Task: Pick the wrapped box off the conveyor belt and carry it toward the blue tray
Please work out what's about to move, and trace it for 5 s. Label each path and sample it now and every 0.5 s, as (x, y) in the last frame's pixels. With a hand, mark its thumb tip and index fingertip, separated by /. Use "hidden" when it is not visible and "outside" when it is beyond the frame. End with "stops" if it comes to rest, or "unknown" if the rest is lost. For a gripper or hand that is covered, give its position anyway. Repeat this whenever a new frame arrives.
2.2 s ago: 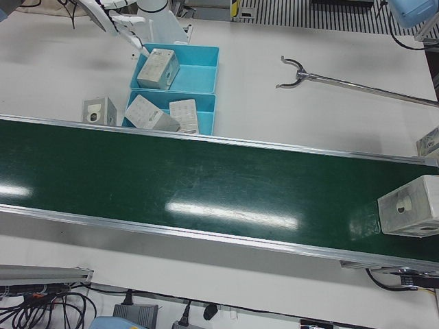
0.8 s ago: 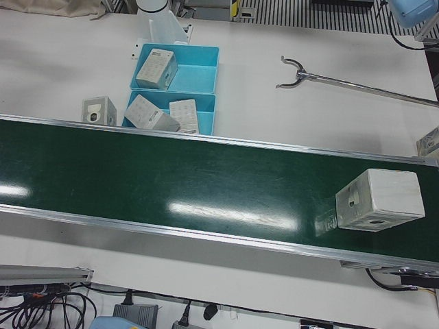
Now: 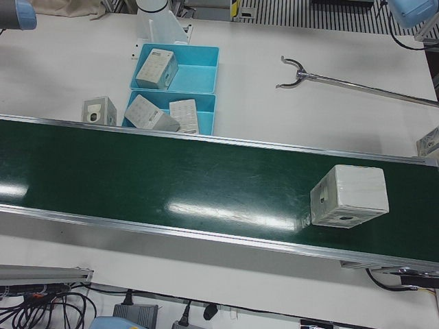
large plastic-wrapped white box: (348, 196) (331, 194) (314, 192) (296, 190) (278, 188) (260, 186) (241, 184) (222, 181) (203, 179) (185, 177) (167, 175)

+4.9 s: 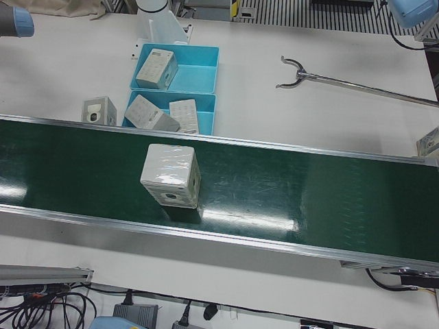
large plastic-wrapped white box: (171, 175) (155, 173) (138, 171) (123, 170) (107, 168) (91, 166) (75, 164) (59, 162) (43, 159) (30, 151) (47, 104)
small white carton: (151, 117) (151, 117) (151, 117) (151, 117) (151, 117) (151, 116) (150, 115) (149, 114) (148, 114) (154, 112) (242, 69)
small white carton with printed text: (184, 119) (184, 119) (184, 119) (184, 119) (184, 119) (184, 119) (183, 119) (182, 119) (182, 119) (185, 120) (193, 123)
metal reacher tool with green handle: (370, 90) (370, 90) (370, 90) (370, 90) (370, 90) (360, 91) (328, 96) (297, 100) (269, 106) (259, 111) (347, 71)
five-fingered robot hand: outside outside outside outside outside (29, 115)/(9, 183) (31, 118)/(9, 181) (32, 121)/(10, 179) (29, 122)/(12, 174) (15, 118)/(18, 159) (15, 74)/(29, 117)
human hand: outside outside outside outside outside outside outside outside (364, 90)/(371, 86) (348, 94)/(356, 90) outside

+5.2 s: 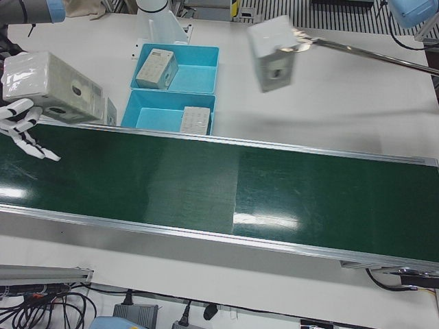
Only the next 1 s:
large plastic-wrapped white box: (53, 88) (81, 75) (110, 62)
small white carton: (273, 53) (303, 69) (333, 86)
metal reacher tool with green handle: (377, 57) (381, 65) (386, 73)
five-fingered robot hand: (15, 59)/(32, 103) (46, 48)/(66, 88) (77, 37)/(100, 72)

